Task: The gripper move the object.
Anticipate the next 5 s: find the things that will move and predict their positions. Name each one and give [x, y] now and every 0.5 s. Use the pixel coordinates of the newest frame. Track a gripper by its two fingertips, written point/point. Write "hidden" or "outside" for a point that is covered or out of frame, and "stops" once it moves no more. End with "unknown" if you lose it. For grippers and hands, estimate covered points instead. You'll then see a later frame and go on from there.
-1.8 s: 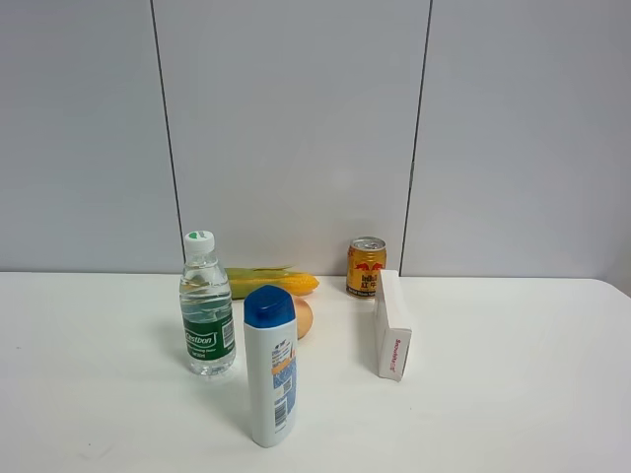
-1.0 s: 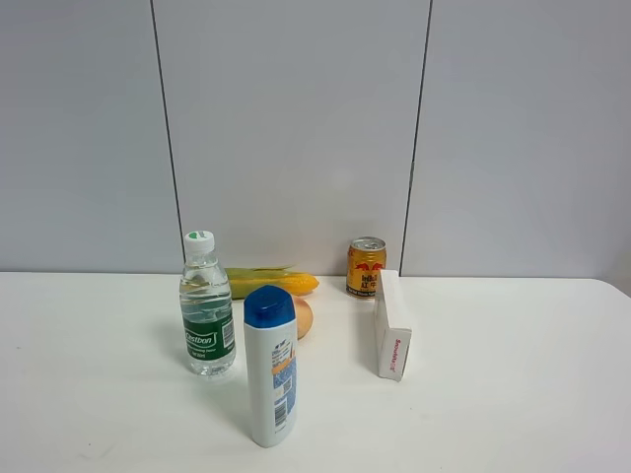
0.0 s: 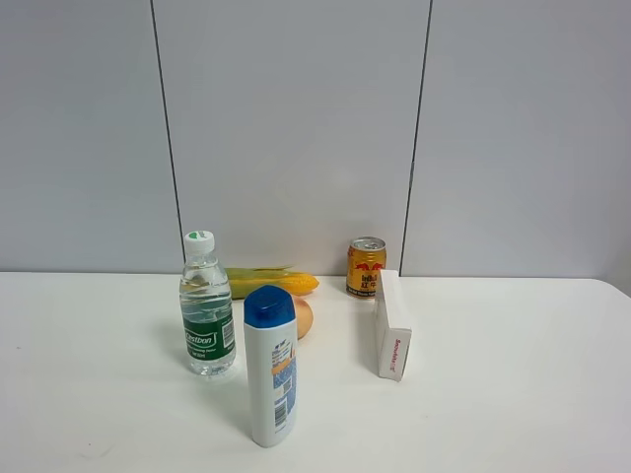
black gripper: outside outside [577, 61]/[629, 63] [464, 80]/[524, 77] [353, 170]/[410, 152] [298, 250]/[341, 227] [276, 272]/[306, 256] [277, 283]/[306, 267] [277, 282]/[306, 266] [272, 291]/[299, 278] [267, 316]/[292, 302]

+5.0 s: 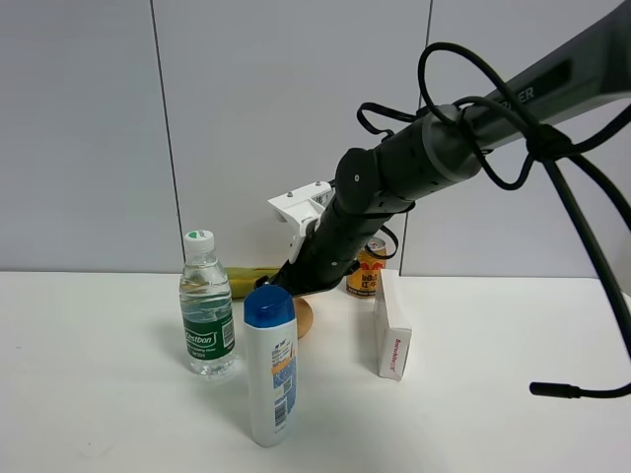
tan potato: [289, 318] [289, 318] [289, 318] [289, 318] [291, 319] [338, 256] [386, 193] [443, 151] [536, 190] [538, 236] [509, 284]
black gripper: [267, 316]/[292, 302] [265, 322]/[290, 307] [265, 330]/[290, 314] [267, 338]/[291, 320] [275, 333]/[290, 318] [326, 269]/[340, 255] [376, 205]/[389, 191] [435, 162]/[447, 147] [526, 201]/[536, 183] [528, 243]/[535, 226] [502, 287]/[507, 273]

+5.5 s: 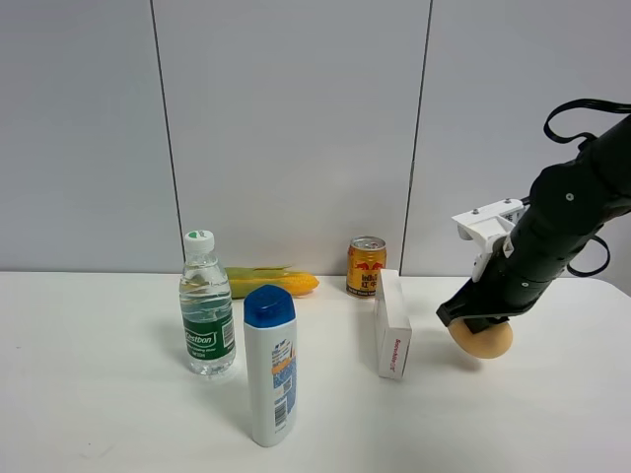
tan potato: [480, 334] [475, 331] [472, 336] [481, 335] [486, 335] [490, 335] [495, 335] [499, 335] [505, 334] stops
black gripper: [474, 332]/[477, 321] [468, 329]/[477, 318] [449, 333]/[492, 324] [445, 310]/[528, 304] [474, 263]/[558, 259] [490, 236]/[574, 234] outside outside outside outside outside

